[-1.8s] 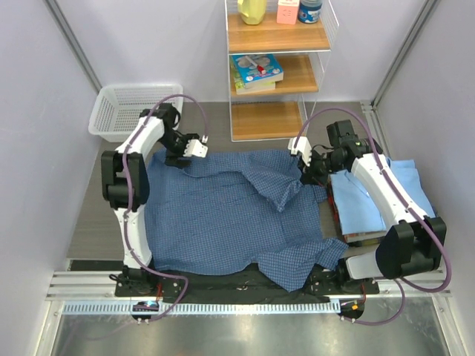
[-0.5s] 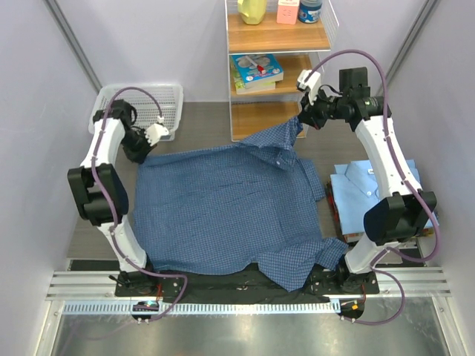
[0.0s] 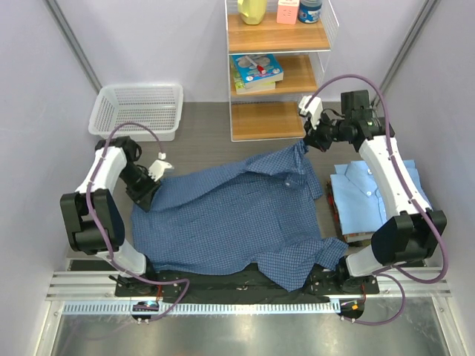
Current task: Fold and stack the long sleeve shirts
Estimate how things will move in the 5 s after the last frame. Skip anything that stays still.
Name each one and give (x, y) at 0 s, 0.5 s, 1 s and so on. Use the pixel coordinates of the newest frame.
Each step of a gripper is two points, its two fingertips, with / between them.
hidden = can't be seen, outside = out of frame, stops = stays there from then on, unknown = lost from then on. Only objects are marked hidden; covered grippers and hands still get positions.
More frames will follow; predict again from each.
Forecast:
robot's left gripper: (147, 208)/(149, 210) (146, 170)/(153, 175) (162, 175)/(168, 180) (157, 178)/(157, 178) (169, 170)/(175, 175) (156, 178)/(157, 179) (129, 178)/(130, 178) (136, 170)/(146, 174) (138, 183)/(143, 186) (150, 205)/(156, 214) (151, 211)/(153, 216)
robot's right gripper: (303, 141)/(303, 141) (302, 157)/(302, 157) (287, 169)/(287, 169) (280, 192)/(280, 192) (274, 180)/(274, 180) (273, 188)/(273, 188) (275, 188)/(275, 188) (274, 188)/(274, 188) (274, 186)/(274, 186) (271, 160)/(271, 160) (271, 153)/(271, 153)

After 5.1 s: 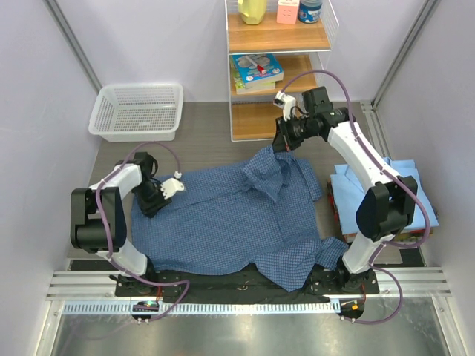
dark blue checked shirt: (235, 217) (234, 210) (233, 206) (234, 210) (235, 217) stops
robot's left gripper: (151, 211)/(153, 217) (146, 198)/(146, 199) (133, 154)/(133, 154) (134, 175)/(134, 175) (141, 202)/(141, 202) (143, 216)/(145, 223) (156, 165)/(170, 185) (203, 176)/(212, 198) (280, 210)/(277, 232) (279, 207)/(279, 207) (254, 185)/(254, 186)
robot's right gripper: (271, 151)/(271, 151) (270, 128)/(270, 128) (271, 95)/(271, 95) (278, 126)/(278, 126) (285, 157)/(285, 157) (281, 191)/(281, 191) (253, 170)/(253, 170) (274, 162)/(282, 157) (290, 168)/(297, 167) (291, 164)/(298, 163) (292, 176)/(299, 157)

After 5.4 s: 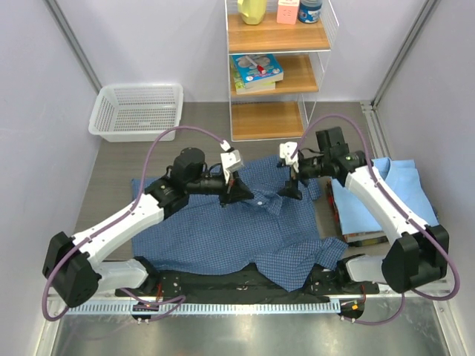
robot's left gripper: (254, 195)/(254, 195) (255, 193)/(255, 193) (249, 183)/(249, 185) (234, 174)/(243, 202) (252, 183)/(257, 215) (249, 192)/(251, 224) (255, 179)/(261, 207) (259, 181)/(260, 181) (258, 209)/(258, 209) (277, 228)/(277, 229) (207, 186)/(207, 186)
robot's right gripper: (277, 193)/(278, 166) (269, 187)/(271, 161) (265, 181)/(265, 181) (265, 179)/(265, 179) (265, 174)/(265, 174) (265, 172)/(265, 172) (265, 172)/(265, 172) (265, 175)/(265, 175) (279, 175)/(292, 152) (278, 171)/(283, 167) (278, 172)/(285, 165)

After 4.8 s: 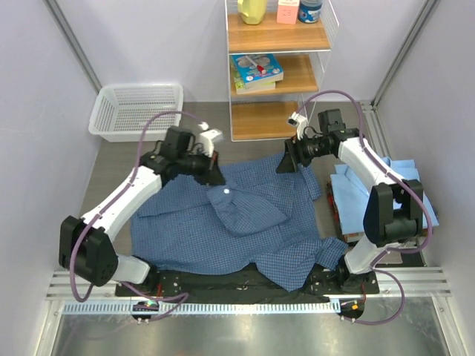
dark blue checked shirt: (235, 218) (235, 218) (235, 218) (235, 218) (233, 212) (232, 206) (230, 200) (230, 198) (230, 197) (230, 194) (229, 187)
robot's left gripper: (227, 182)/(227, 182) (180, 192)/(180, 192) (164, 191)/(169, 192) (153, 206)/(168, 214) (150, 182)/(163, 187) (154, 195)/(164, 211) (153, 230)/(159, 249) (149, 237)/(147, 255) (152, 244)/(151, 249) (148, 232)/(148, 232) (143, 209)/(143, 209)
robot's right gripper: (277, 171)/(285, 164) (281, 179)/(289, 174) (282, 180)/(290, 174) (280, 191)/(286, 184) (277, 172)/(284, 167) (300, 199)/(305, 181) (302, 252)/(296, 232) (293, 243)/(291, 234) (290, 234)/(290, 234) (290, 217)/(290, 217) (288, 184)/(288, 184)

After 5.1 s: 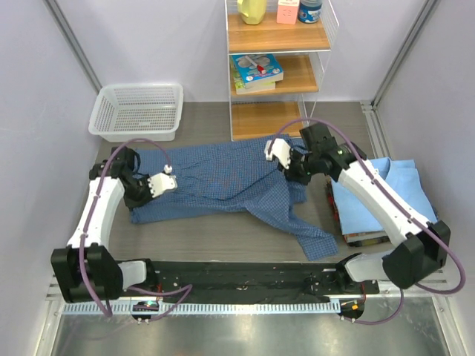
robot's left gripper: (142, 206)/(142, 206) (142, 189)/(142, 189) (145, 182)/(145, 182) (144, 176)/(144, 176) (146, 180)/(146, 180) (142, 179)/(147, 184) (168, 184)/(174, 191) (164, 197)/(168, 203) (158, 198)/(163, 207) (159, 195)/(165, 205) (160, 193)/(166, 202)
robot's right gripper: (287, 178)/(287, 178) (278, 152)/(278, 152) (279, 153)/(279, 153) (281, 152)/(281, 151) (277, 155)/(277, 155) (274, 162)/(281, 152) (282, 167)/(289, 162) (284, 186)/(290, 183) (284, 186)/(294, 179) (278, 171)/(278, 171) (275, 168)/(282, 160)

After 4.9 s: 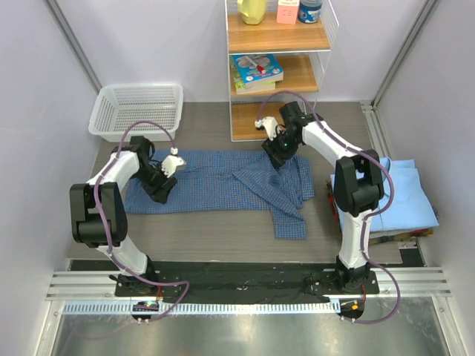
robot's left gripper: (160, 193)/(166, 202) (163, 183)/(172, 195) (168, 172)/(178, 186) (172, 165)/(182, 174) (162, 169)/(177, 178) (167, 169)/(180, 177) (166, 169)/(179, 177) (167, 169)/(179, 178) (166, 164)/(178, 172) (176, 175)/(185, 190) (220, 194)/(211, 215)
robot's right gripper: (274, 166)/(280, 158) (304, 189)/(315, 181) (296, 223)/(299, 221) (275, 158)/(275, 158) (269, 182)/(278, 165) (305, 223)/(314, 212) (305, 217)/(313, 208) (305, 211)/(306, 211) (237, 186)/(237, 182) (251, 180)/(256, 165) (258, 182)/(265, 176)

